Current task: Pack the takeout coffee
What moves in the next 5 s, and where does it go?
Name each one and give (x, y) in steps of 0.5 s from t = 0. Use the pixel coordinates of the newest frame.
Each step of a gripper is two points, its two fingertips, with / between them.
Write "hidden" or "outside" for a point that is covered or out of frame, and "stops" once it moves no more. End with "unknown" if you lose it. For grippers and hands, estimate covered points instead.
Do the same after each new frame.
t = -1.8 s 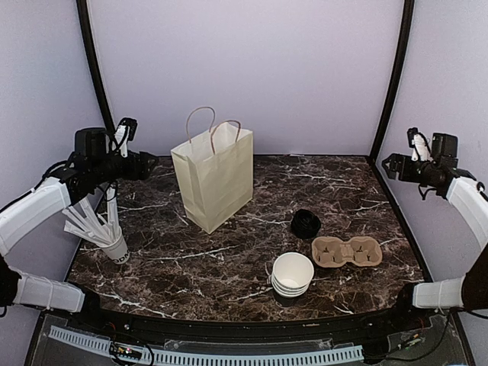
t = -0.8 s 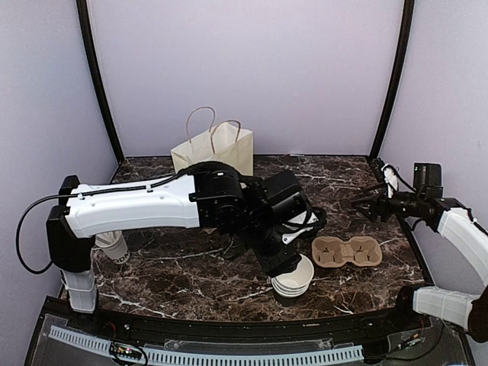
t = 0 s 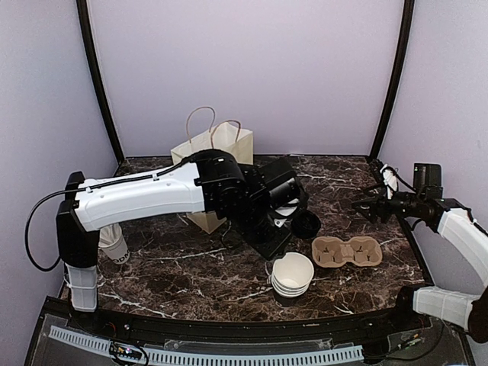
black paper cup: (291, 276) (291, 276) (290, 275) (268, 245) (260, 226) (263, 220) (261, 210) (259, 204) (262, 202) (275, 208) (276, 217)
stack of paper cups: (290, 283) (290, 283) (289, 281) (267, 253) (260, 235) (263, 228) (261, 218) (257, 211) (260, 207) (270, 212) (270, 220)
robot's left gripper: (273, 249)/(283, 257) (280, 256)/(284, 259) (282, 257)/(283, 257) (257, 228)/(258, 228) (248, 210)/(249, 210) (247, 204)/(248, 204) (245, 198)/(246, 198) (244, 194)/(244, 194) (246, 191)/(248, 191) (228, 189)/(254, 194) (232, 207)/(251, 210)
robot's right gripper: (353, 205)/(364, 191) (353, 205)/(364, 192) (353, 206)/(364, 192) (329, 208)/(335, 190) (295, 200)/(297, 190) (278, 190)/(283, 184) (273, 190)/(279, 184) (271, 194)/(274, 190) (273, 188)/(273, 187) (291, 195)/(291, 195) (283, 210)/(283, 210)

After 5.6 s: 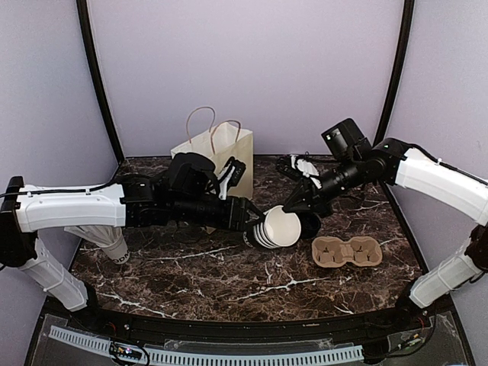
black paper cup: (274, 229) (271, 230) (277, 224) (303, 226) (310, 240) (309, 258) (305, 268) stops
stack of paper cups: (267, 230) (232, 280) (233, 293) (233, 293) (237, 288) (243, 281) (246, 277) (245, 264) (246, 239) (251, 222) (249, 220)
robot's left gripper: (247, 216)/(262, 217) (234, 224)/(248, 224) (227, 225)/(247, 233) (221, 280)/(225, 319) (227, 277)/(227, 314) (231, 270)/(233, 306) (231, 268)/(238, 301) (229, 262)/(238, 289) (227, 236)/(243, 261) (232, 224)/(249, 248) (236, 220)/(253, 244)
robot's right gripper: (284, 209)/(284, 209) (282, 210)/(282, 210) (289, 202)/(289, 202) (323, 201)/(323, 201) (319, 231)/(319, 231) (315, 246)/(315, 246) (312, 250)/(312, 244) (310, 238)/(309, 230) (294, 230)/(293, 222) (283, 226)/(280, 217) (275, 219)/(273, 214)

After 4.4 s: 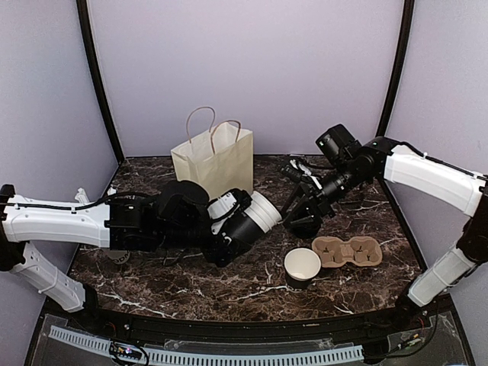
stack of paper cups: (251, 223) (250, 220) (252, 221) (292, 186) (332, 176) (349, 181) (362, 186) stops
robot's left gripper: (232, 223)/(249, 247) (236, 221)/(253, 245) (232, 214)/(254, 242) (229, 214)/(248, 247) (250, 223)/(263, 257) (250, 225)/(262, 260) (250, 229)/(260, 265) (250, 229)/(260, 264) (276, 220)/(293, 236) (284, 244)/(299, 252) (285, 253)/(289, 255)
robot's right gripper: (284, 226)/(281, 217) (276, 222)/(273, 214) (273, 221)/(273, 220) (302, 178)/(302, 178) (351, 170)/(351, 170) (365, 179)/(365, 179) (363, 185)/(364, 183) (364, 174)/(367, 168) (337, 215)/(340, 209) (336, 203)/(340, 195) (336, 202)/(341, 194)

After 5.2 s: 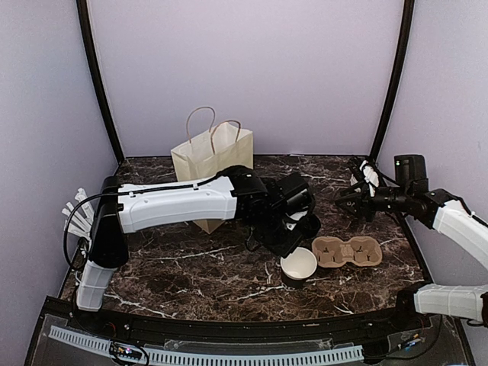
black paper cup: (298, 268) (270, 261) (242, 254) stops
black cup lid: (307, 222) (307, 222) (307, 222) (307, 222) (307, 222) (307, 222) (307, 222) (307, 222) (307, 221) (308, 217) (316, 200)
robot's left gripper: (286, 252)/(287, 252) (243, 242)/(244, 243) (226, 238)/(227, 238) (230, 236)/(234, 238) (222, 212)/(238, 223) (220, 195)/(237, 213) (215, 177)/(233, 197) (216, 177)/(233, 198) (217, 179)/(233, 199) stops
robot's right gripper: (336, 202)/(342, 194) (336, 203)/(341, 195) (335, 203)/(341, 195) (334, 205)/(340, 197) (330, 212)/(335, 204) (311, 222)/(317, 210) (304, 230)/(309, 218) (300, 231)/(304, 222) (301, 230)/(303, 225) (304, 226)/(305, 224) (313, 205)/(314, 203)

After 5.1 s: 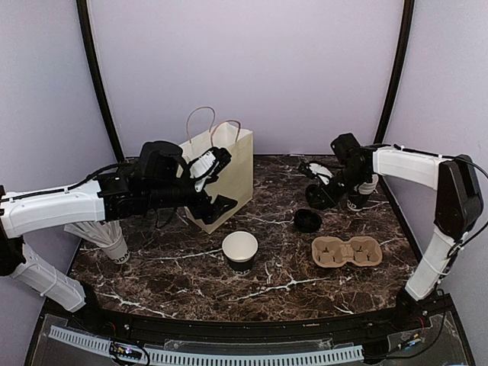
black cup lid: (318, 197) (305, 177) (305, 182) (306, 185) (307, 184) (307, 185) (306, 185) (306, 185) stops
robot's left gripper: (217, 179)/(236, 204) (239, 187)/(258, 226) (263, 165)/(286, 208) (268, 162)/(291, 168) (287, 186)/(297, 177) (294, 190)/(299, 180) (298, 192)/(302, 183) (300, 191)/(303, 183) (299, 193)/(301, 183) (292, 198)/(295, 187) (297, 188)/(299, 176)
robot's right gripper: (311, 204)/(312, 203) (306, 183)/(306, 182) (308, 189)/(306, 188) (312, 191)/(310, 189) (313, 191)/(311, 189) (313, 191)/(311, 190) (311, 192)/(309, 190) stops

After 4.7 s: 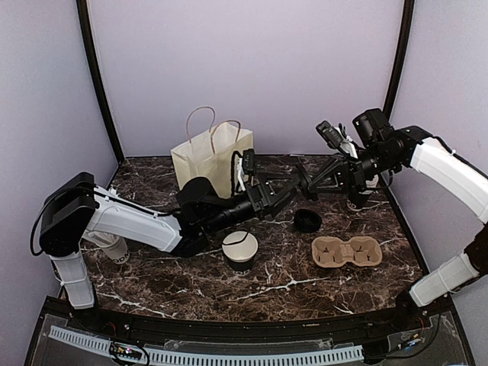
black cup lid: (306, 181) (305, 181) (305, 181) (305, 181) (305, 181) (287, 194) (269, 206) (249, 221) (236, 233) (238, 237) (240, 241)
robot's left gripper: (296, 191)/(298, 179) (298, 190)/(300, 178) (298, 195)/(303, 181) (301, 193)/(302, 181) (303, 192)/(303, 180) (297, 191)/(297, 181) (271, 197)/(283, 195) (231, 219)/(250, 229) (219, 230)/(237, 246) (227, 227)/(244, 244) (226, 228)/(243, 247)
robot's right gripper: (310, 189)/(308, 187) (310, 188)/(308, 187) (310, 188)/(308, 187) (310, 188)/(308, 187) (310, 188)/(308, 186) (314, 186)/(309, 182) (328, 186)/(325, 179) (325, 195)/(324, 187) (325, 199)/(325, 191) stops

